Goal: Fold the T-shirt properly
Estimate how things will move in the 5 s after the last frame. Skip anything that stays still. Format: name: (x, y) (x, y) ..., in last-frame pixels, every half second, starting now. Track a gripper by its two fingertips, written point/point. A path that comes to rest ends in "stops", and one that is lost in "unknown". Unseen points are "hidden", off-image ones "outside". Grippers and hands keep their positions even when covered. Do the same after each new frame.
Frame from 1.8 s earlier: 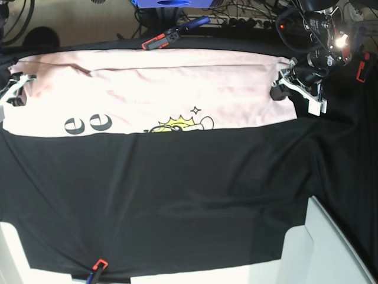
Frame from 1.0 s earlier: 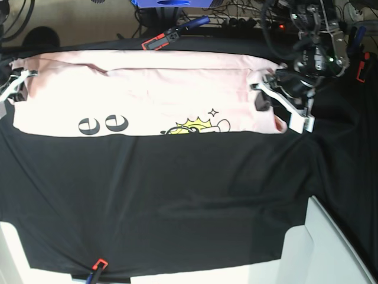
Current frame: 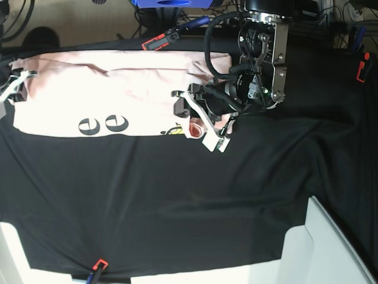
robot's left gripper: (178, 107)/(175, 107) (167, 112)/(164, 111) (159, 106)/(156, 104) (159, 106)/(156, 104) (150, 109)/(139, 98) (238, 115)/(238, 115) (248, 103)/(233, 100) (232, 94)/(219, 89) (236, 103)/(214, 92) (212, 97)/(191, 88) (193, 85)/(191, 84)

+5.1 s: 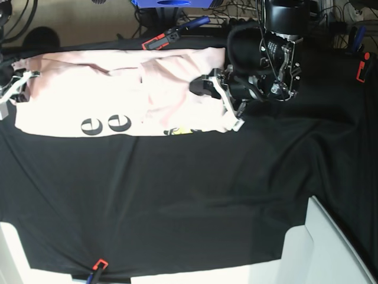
pink printed T-shirt: (122, 93) (161, 101) (182, 102) (182, 102) (182, 102) (182, 102) (182, 102) (147, 106) (125, 110) (123, 112) (133, 113)
robot's left gripper: (197, 87)/(195, 86) (243, 98)/(240, 98) (266, 101)/(262, 100) (296, 113)/(282, 112) (338, 109)/(325, 110) (342, 116)/(328, 114) (342, 115)/(328, 114) (342, 115)/(328, 113) (342, 115)/(328, 113) (342, 105)/(328, 103) (353, 84)/(344, 83)
robot's right gripper: (28, 98)/(26, 98) (36, 96)/(33, 97) (34, 106)/(16, 104) (53, 99)/(38, 94) (70, 93)/(58, 87) (96, 93)/(82, 90) (98, 87)/(96, 86) (56, 102)/(54, 101) (21, 117)/(20, 116) (35, 134)/(33, 133) (64, 130)/(61, 130)

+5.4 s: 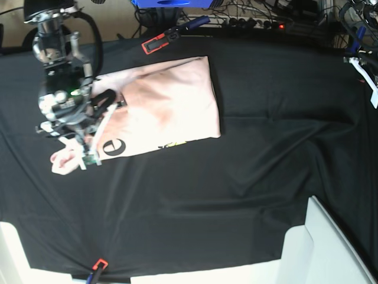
pink printed T-shirt: (142, 113) (147, 111) (151, 109) (156, 108) (158, 108) (163, 108) (165, 108) (165, 108) stops
robot's left gripper: (362, 71)/(358, 71) outside/(377, 47) outside outside/(376, 21) (375, 21)/(372, 19) (375, 22)/(372, 20) (375, 22)/(372, 20) (375, 22)/(372, 20) (373, 27)/(370, 25) (374, 28)/(371, 26) (373, 32)/(370, 30)
robot's right gripper: (90, 127)/(87, 128) (127, 114)/(124, 116) (153, 104)/(150, 106) (176, 96)/(173, 98) (177, 102)/(174, 103) (181, 108)/(178, 109) (193, 100)/(190, 102) (206, 99)/(181, 116) (205, 106)/(177, 122) (184, 99)/(180, 101) (168, 71)/(165, 73)

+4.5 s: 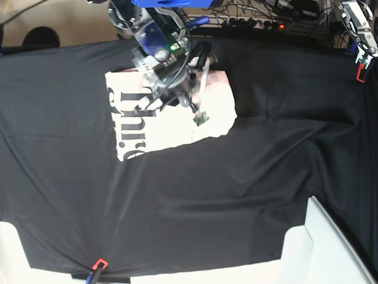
pink printed T-shirt: (169, 107) (168, 106) (168, 106) (168, 106) (168, 106) (168, 106) (168, 106) (163, 107) (160, 107) (155, 108) (150, 109)
robot's left gripper: (374, 28)/(371, 26) (373, 32)/(370, 30) (374, 32)/(370, 30) (373, 32)/(370, 30) (373, 32)/(370, 30) (349, 71)/(334, 69) (292, 96)/(266, 91) (246, 101)/(224, 96) (239, 97)/(218, 93) (208, 96)/(189, 93) (187, 95)/(167, 93)
robot's right gripper: (183, 95)/(180, 97) (167, 71)/(164, 72) (192, 92)/(189, 95) (178, 64)/(175, 66) (189, 96)/(186, 98) (183, 93)/(180, 95) (177, 88)/(174, 90) (126, 106)/(123, 107) (94, 118)/(91, 118) stops

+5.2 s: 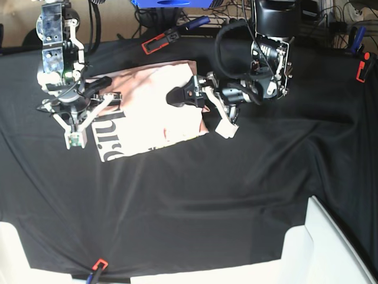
pink printed T-shirt: (148, 109) (157, 108) (158, 108) (158, 108) (157, 108) (158, 108) (171, 107) (198, 137) (208, 156) (192, 165) (176, 155)
robot's left gripper: (185, 96)/(170, 94) (220, 90)/(209, 89) (216, 93)/(205, 92) (213, 99)/(197, 98) (210, 102)/(191, 101) (186, 104)/(167, 104) (187, 103)/(184, 103) (232, 159)/(227, 157) (243, 179)/(239, 174) (196, 191)/(194, 185) (164, 177)/(163, 171)
robot's right gripper: (91, 118)/(88, 119) (88, 118)/(85, 118) (90, 120)/(86, 120) (89, 120)/(86, 120) (89, 119)/(86, 120) (90, 114)/(86, 114) (90, 115)/(86, 115) (90, 115)/(86, 115) (79, 114)/(76, 114) (80, 114)/(76, 114) (67, 120)/(64, 120)

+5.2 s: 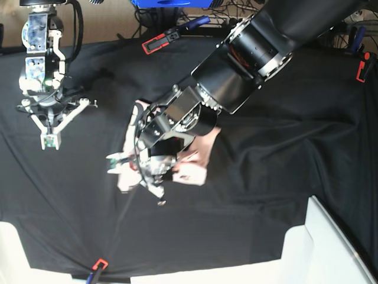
pink printed T-shirt: (169, 147) (178, 140) (179, 134) (182, 134) (185, 142) (192, 159) (197, 165) (200, 167) (203, 169) stops
robot's left gripper: (163, 169)/(162, 162) (172, 166)/(171, 159) (174, 146)/(173, 140) (179, 149)/(178, 143) (189, 154)/(188, 148) (201, 189)/(200, 175) (235, 216)/(232, 195) (220, 203)/(214, 179) (238, 232)/(229, 209) (306, 218)/(287, 201) (343, 94)/(341, 94)
robot's right gripper: (67, 119)/(63, 118) (67, 119)/(64, 118) (68, 118)/(64, 118) (68, 115)/(65, 114) (69, 112)/(65, 112) (68, 112)/(65, 112) (71, 112)/(68, 112) (71, 113)/(68, 113) (91, 111)/(87, 111) (116, 115)/(102, 115) (157, 121)/(140, 120)

